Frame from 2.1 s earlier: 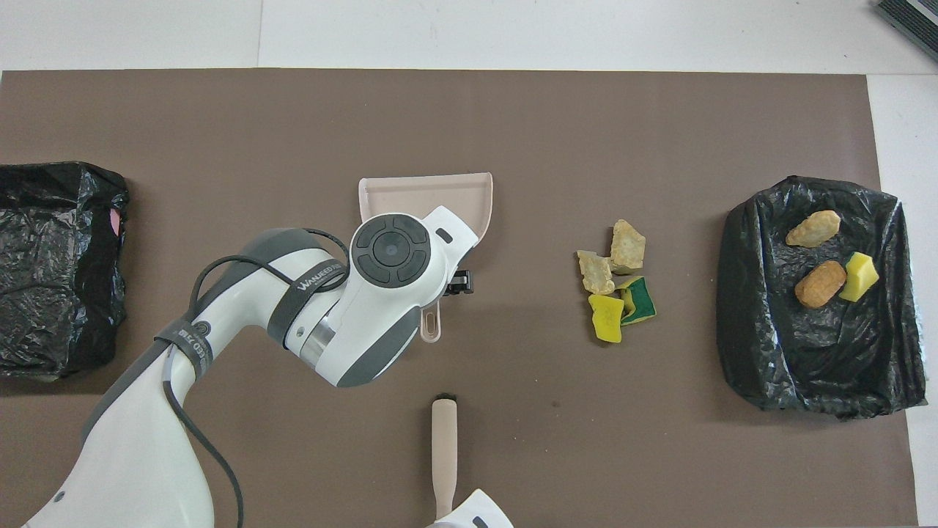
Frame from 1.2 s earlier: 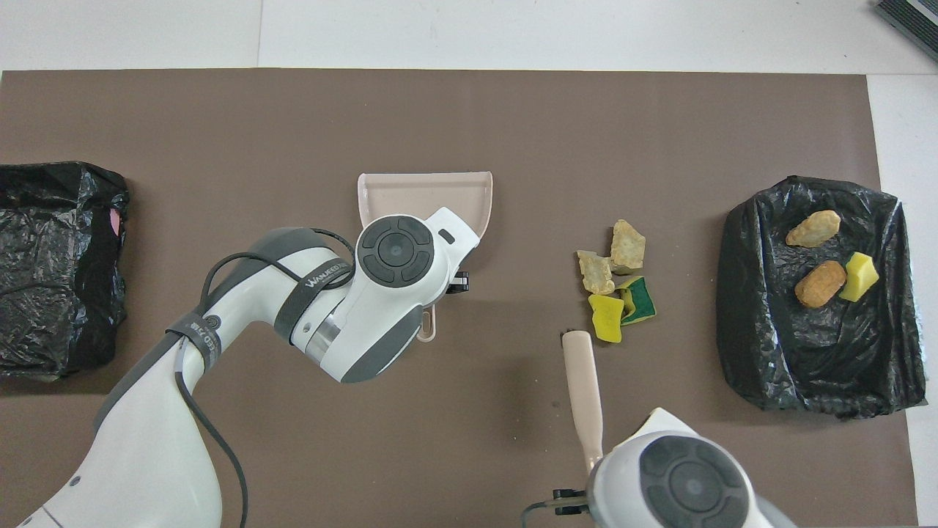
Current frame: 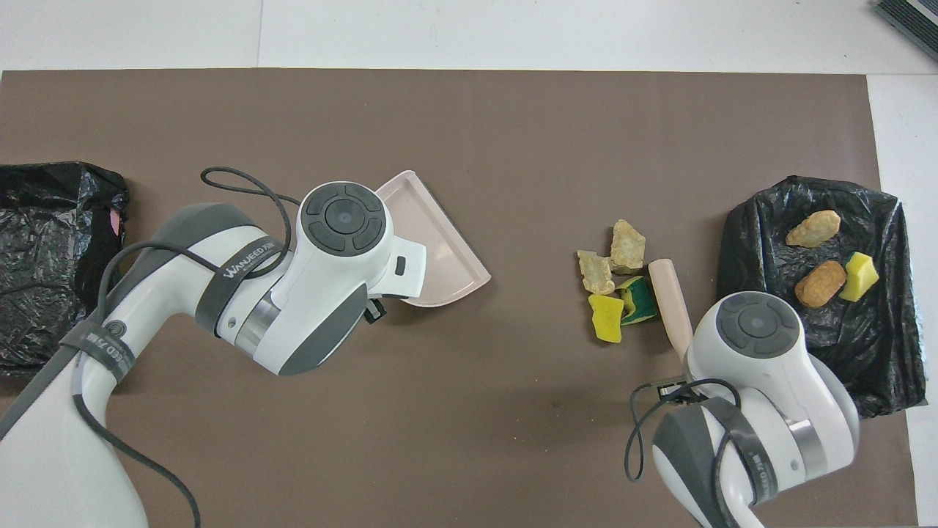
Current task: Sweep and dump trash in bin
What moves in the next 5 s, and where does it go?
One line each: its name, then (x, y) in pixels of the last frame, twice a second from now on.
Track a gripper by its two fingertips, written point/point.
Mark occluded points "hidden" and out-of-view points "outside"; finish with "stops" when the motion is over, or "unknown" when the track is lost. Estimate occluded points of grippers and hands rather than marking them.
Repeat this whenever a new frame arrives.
beige dustpan: (416, 249) (406, 278) (416, 295) (425, 306) (422, 307) stops
beige hand brush: (686, 348) (641, 340) (573, 330) (511, 350) (476, 355) (522, 329) (585, 296) (664, 256) (641, 260) (576, 290) (513, 318)
yellow sponge piece: (605, 318) (581, 311) (514, 296) (447, 308) (411, 304) (411, 304) (410, 302) (406, 298) stops
green and yellow sponge piece: (635, 301) (606, 298) (539, 288) (473, 302) (434, 306) (433, 304) (433, 300) (429, 295) (429, 295) (429, 295) (421, 292)
pale bread scrap: (595, 271) (578, 264) (537, 238) (522, 246) (522, 246) (522, 246) (522, 246) (522, 246) (519, 246) (483, 245) (448, 247)
bread scrap with orange crust: (627, 246) (611, 235) (603, 233) (602, 233) (602, 233) (602, 233) (602, 233) (601, 232) (593, 231) (531, 254) (471, 275)
robot's left gripper: (353, 295)/(341, 280) (338, 300)/(334, 282) (344, 313)/(341, 295) (351, 326)/(348, 308) (350, 329)/(347, 311) stops
robot's right gripper: (705, 394)/(688, 396) (660, 385)/(644, 388) (588, 376)/(572, 378) (527, 399)/(512, 402) (486, 411)/(471, 412) (530, 388)/(515, 389) (655, 333)/(638, 337) (689, 294)/(673, 300) (641, 311)/(626, 316) (576, 342)/(562, 347) (516, 375)/(502, 379)

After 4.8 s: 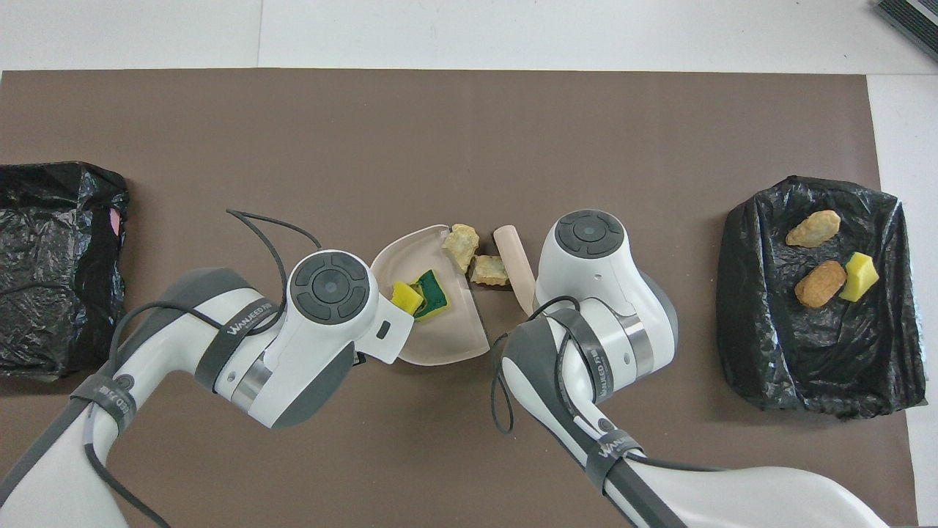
beige dustpan: (416, 302) (416, 302) (412, 301) (409, 301) (358, 296) (242, 284) (78, 273) (0, 286) (0, 276) hidden hidden
beige hand brush: (533, 309) (474, 334) (485, 330) (502, 325) (504, 350) (497, 394) (486, 420) (482, 423) (475, 429) stops
yellow sponge piece: (406, 298) (386, 299) (387, 302) (390, 305) (335, 303) (216, 296) (82, 287) hidden hidden hidden hidden
green and yellow sponge piece: (429, 295) (406, 288) (409, 289) (412, 292) (359, 287) (240, 277) (100, 265) hidden hidden hidden hidden
pale bread scrap: (460, 245) (427, 251) (424, 253) (424, 255) (375, 249) (262, 235) (94, 223) (0, 243) hidden hidden hidden
bread scrap with orange crust: (491, 270) (433, 284) (433, 288) (434, 290) (383, 288) (270, 280) (103, 270) (0, 285) hidden hidden hidden
robot's left gripper: (346, 332)/(340, 314) (346, 332)/(340, 314) (339, 326)/(335, 308) (337, 323)/(333, 305) (278, 311)/(276, 291) (143, 307)/(141, 285) outside outside outside outside outside
robot's right gripper: (535, 364)/(521, 369) (486, 391)/(471, 394) (499, 383)/(485, 388) (549, 375)/(534, 380) (562, 407)/(543, 409) (508, 468)/(489, 470) (502, 479)/(485, 480) (488, 481)/(471, 482) (485, 485)/(468, 485) (486, 483)/(467, 483) (494, 466)/(439, 468)

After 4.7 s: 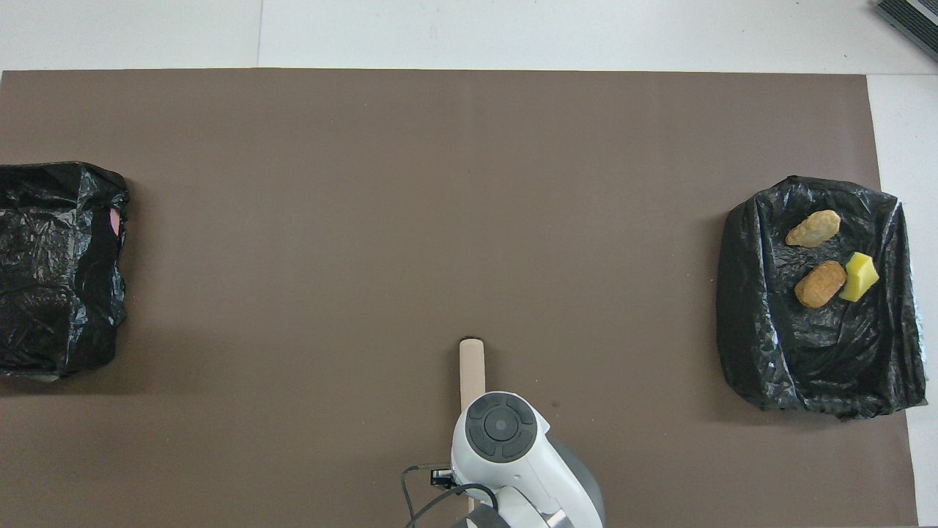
beige dustpan: hidden hidden hidden hidden (0, 242) (9, 230) (87, 210) (207, 200) (324, 190) (395, 187) (435, 185)
robot's left gripper: outside outside outside outside outside outside (93, 255)/(80, 238) (250, 261)/(233, 252) (338, 252)/(319, 249) (407, 240)/(388, 240) (455, 239)/(437, 238)
robot's right gripper: (491, 482)/(461, 483) (502, 434)/(446, 435) (561, 338)/(503, 339) (636, 287)/(572, 292) (744, 251)/(670, 254) (813, 244)/(731, 242) outside/(844, 256) outside/(916, 279) outside/(876, 276) outside/(870, 267) outside/(870, 267)

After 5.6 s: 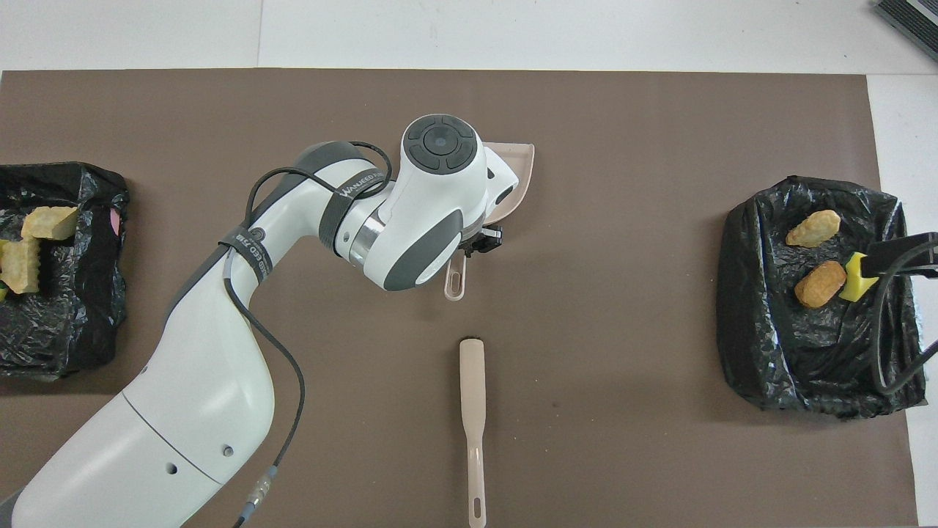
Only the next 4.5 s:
robot's left gripper: (465, 248)/(447, 247) (469, 245)/(432, 243) (390, 237)/(328, 230) (253, 266)/(178, 265) (93, 305)/(2, 300) (51, 295)/outside (50, 282)/outside (47, 299)/outside stops
robot's right gripper: outside/(868, 266) outside/(854, 266) outside/(853, 266) outside/(853, 265) (937, 268)/(852, 264) (936, 264)/(851, 265) (935, 262)/(850, 264) stops

